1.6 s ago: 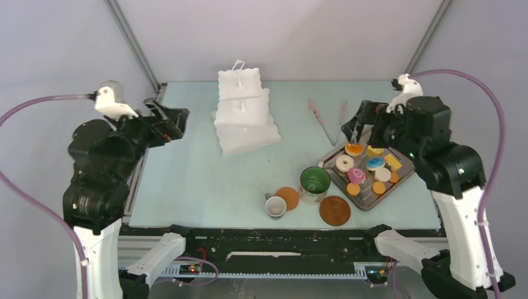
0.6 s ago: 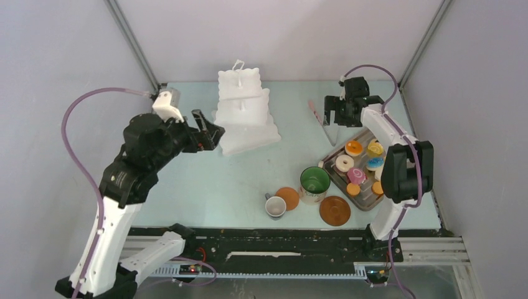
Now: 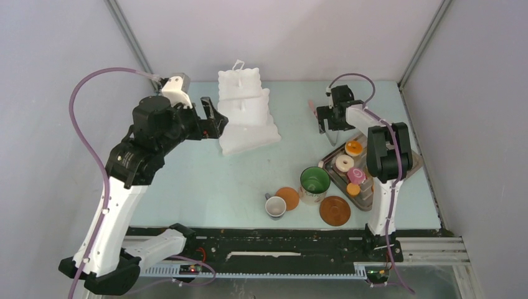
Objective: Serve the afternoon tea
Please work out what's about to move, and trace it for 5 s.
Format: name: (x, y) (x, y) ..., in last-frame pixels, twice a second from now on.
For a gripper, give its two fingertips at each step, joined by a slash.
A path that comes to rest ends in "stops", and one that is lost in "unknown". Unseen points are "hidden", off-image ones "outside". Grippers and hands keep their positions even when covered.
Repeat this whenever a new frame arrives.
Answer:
pink-tipped tongs: (330, 121) (329, 121) (329, 121) (325, 122) (321, 123) (324, 120) (331, 113) (332, 118) (354, 132) (362, 145) (366, 154)
robot's left gripper: (200, 119)/(226, 120) (199, 120)/(225, 120) (199, 120)/(225, 121) (197, 120)/(223, 121) (197, 122)/(224, 124) (196, 123)/(222, 125) (195, 123)/(221, 124) (192, 126)/(218, 128) (189, 126)/(215, 129) stops
robot's right gripper: (323, 132)/(344, 129) (323, 128)/(343, 126) (324, 128)/(339, 126) (321, 129)/(336, 129) (314, 132)/(334, 134) (317, 131)/(331, 133) (325, 122)/(336, 125) (328, 128)/(337, 132) (352, 139)/(360, 146) (361, 156)/(367, 164) (363, 161)/(368, 169)

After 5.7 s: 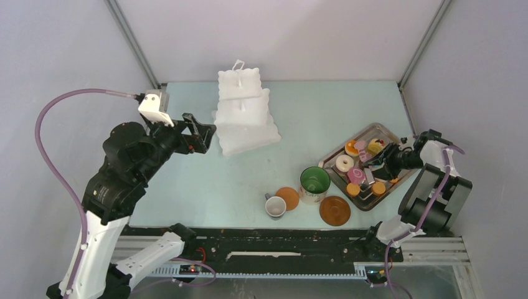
pink-tipped tongs: (366, 159) (365, 159) (364, 156) (357, 145) (338, 132) (323, 132) (320, 132) (321, 130) (326, 124) (344, 128) (357, 143)
robot's right gripper: (363, 165)/(367, 173) (361, 164)/(364, 171) (361, 164)/(365, 171) (356, 161)/(365, 165) (331, 142)/(339, 141) (325, 142)/(336, 140) (318, 144)/(338, 138) (318, 138)/(332, 134) (325, 135)/(329, 134) (339, 138)/(346, 138) (354, 153)/(364, 154)

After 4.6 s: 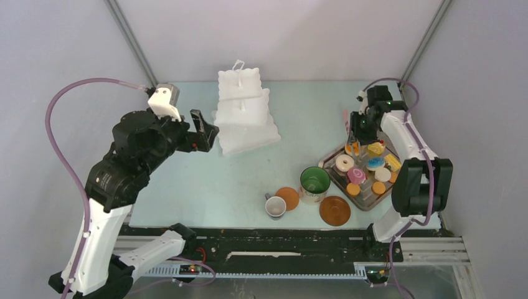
pink-tipped tongs: (351, 131) (360, 147) (361, 151) (359, 156) (358, 158) (357, 159) (358, 159) (356, 147) (316, 131) (292, 135) (283, 140)
orange glazed donut: (354, 148) (354, 148) (354, 148) (354, 147) (354, 147) (353, 147) (354, 147) (351, 135) (309, 118) (283, 124) (272, 128)
robot's right gripper: (348, 144)/(356, 144) (356, 156)/(367, 159) (357, 160)/(369, 163) (356, 165)/(368, 167) (355, 166)/(367, 168) (353, 166)/(365, 168) (355, 167)/(365, 169) (357, 157)/(366, 159) (313, 137)/(321, 136) (292, 144)/(300, 143) (284, 149)/(291, 146)

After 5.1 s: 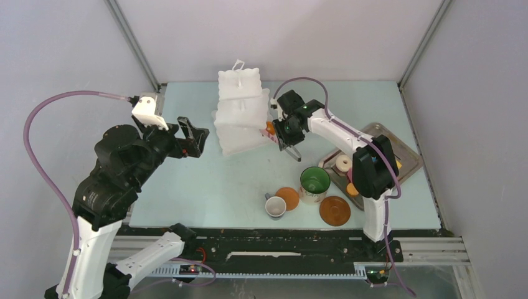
pink-tipped tongs: (281, 140) (273, 142) (273, 142) (273, 141) (275, 142) (288, 146) (351, 152) (383, 165) (385, 168) stops
robot's right gripper: (282, 148)/(289, 146) (276, 151)/(283, 148) (275, 151)/(282, 147) (274, 151)/(283, 146) (277, 153)/(287, 147) (291, 154)/(301, 149) (350, 159)/(362, 158) (379, 174)/(389, 181) (377, 172)/(385, 182) (373, 177)/(380, 186) (374, 174)/(379, 181)

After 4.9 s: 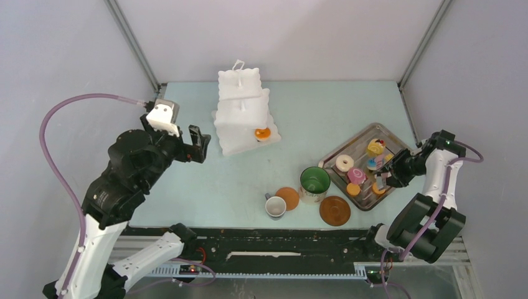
pink-tipped tongs: (382, 169) (382, 169) (382, 169) (382, 169) (365, 151) (333, 125) (298, 119) (277, 119) (275, 123) (276, 123) (285, 122)
blue glazed donut: (375, 164) (375, 164) (375, 163) (377, 162) (357, 140) (328, 110) hidden hidden hidden hidden hidden
robot's right gripper: (374, 174)/(379, 181) (374, 173)/(379, 181) (373, 174)/(378, 181) (375, 174)/(380, 180) (369, 164)/(373, 169) (327, 130)/(331, 134) (285, 116)/(288, 119) (273, 124)/(275, 127) (270, 127)/(272, 130) (272, 129)/(276, 134) (277, 126)/(282, 131)

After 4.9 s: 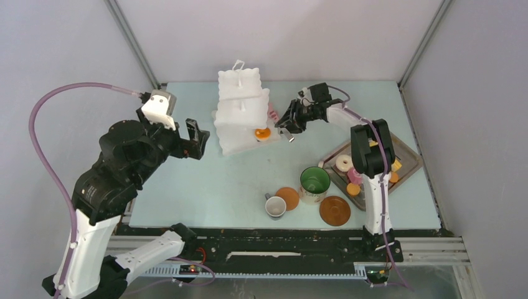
pink-tipped tongs: (280, 121) (325, 127) (353, 136) (352, 152) (352, 167) (360, 166) (362, 165) (361, 166) (362, 168) (364, 169) (368, 166)
white glazed donut: (345, 163) (345, 163) (345, 163) (345, 163) (345, 163) (351, 159) (352, 157) (351, 157) (354, 155) stops
robot's left gripper: (179, 124)/(209, 132) (179, 126)/(209, 133) (187, 131)/(216, 141) (187, 130)/(216, 142) (187, 129)/(216, 141) (187, 130)/(216, 142) (188, 130)/(217, 142) stops
robot's right gripper: (276, 126)/(281, 131) (305, 128)/(310, 133) (365, 149)/(372, 155) (355, 164)/(362, 169) (346, 173)/(355, 177) (357, 174)/(365, 179) (357, 170)/(365, 176) (356, 171)/(363, 177) (357, 175)/(362, 180) (358, 172)/(363, 177) (362, 171)/(366, 175)

